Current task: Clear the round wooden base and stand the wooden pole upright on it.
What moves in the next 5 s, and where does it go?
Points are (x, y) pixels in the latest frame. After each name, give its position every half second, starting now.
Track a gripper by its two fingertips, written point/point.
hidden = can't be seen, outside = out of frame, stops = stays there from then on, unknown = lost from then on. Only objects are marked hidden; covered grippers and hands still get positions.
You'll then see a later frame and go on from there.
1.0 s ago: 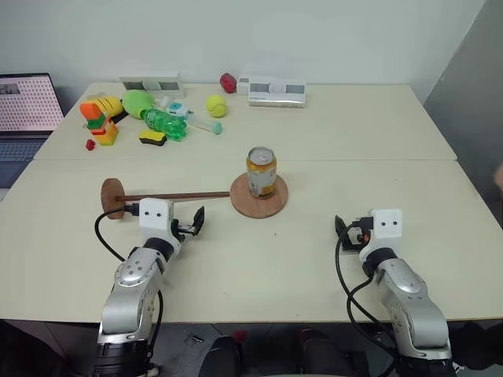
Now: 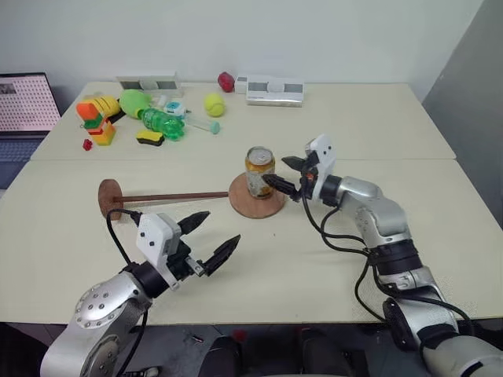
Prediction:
orange and white drink can: (261, 172) (254, 173) (256, 172) (347, 145) (386, 160) (390, 165) (395, 167) (406, 170) stops
wooden pole with disc top: (151, 197) (151, 197) (151, 197) (154, 196) (147, 199) (149, 198) (152, 196) (160, 193) (162, 192) (162, 192) (159, 186)
left gripper: (210, 212)/(240, 235) (205, 209)/(236, 231) (205, 206)/(237, 227) (241, 188)/(269, 214) (262, 187)/(287, 218) (241, 193)/(265, 214) (180, 203)/(207, 196) (145, 200)/(147, 196) (147, 187)/(149, 178) (155, 182)/(157, 177) (154, 181)/(156, 178)
right gripper: (262, 177)/(281, 159) (241, 175)/(262, 155) (241, 172)/(261, 153) (332, 139)/(357, 125) (371, 150)/(397, 141) (357, 149)/(385, 138) (319, 141)/(348, 116) (277, 204)/(286, 166) (275, 200)/(286, 162) (277, 193)/(292, 156) (277, 192)/(292, 156)

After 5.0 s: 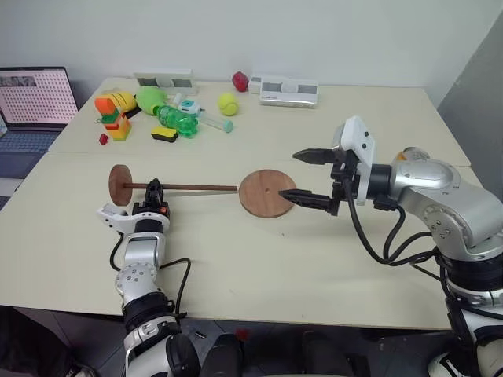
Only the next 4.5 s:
orange and white drink can: (408, 171) (408, 171) (399, 169) (399, 168) (397, 168) (397, 168) (395, 169) stops
wooden pole with disc top: (159, 186) (128, 80) (224, 97) (254, 107) (255, 113) (252, 113) (253, 119) (255, 122) (257, 122) (251, 122)
left gripper: (154, 181)/(156, 178) (133, 79)/(137, 75) (230, 96)/(234, 98) (260, 107)/(265, 111) (261, 113)/(266, 116) (259, 115)/(263, 119) (260, 123)/(264, 126) (258, 135)/(264, 140) (244, 166)/(253, 178) (207, 179)/(222, 204)
right gripper: (277, 192)/(292, 156) (287, 207)/(304, 175) (285, 203)/(309, 178) (286, 203)/(312, 181) (287, 204)/(314, 181) (286, 204)/(314, 182) (287, 205)/(314, 182) (287, 205)/(314, 182) (287, 205)/(313, 182) (294, 212)/(315, 188)

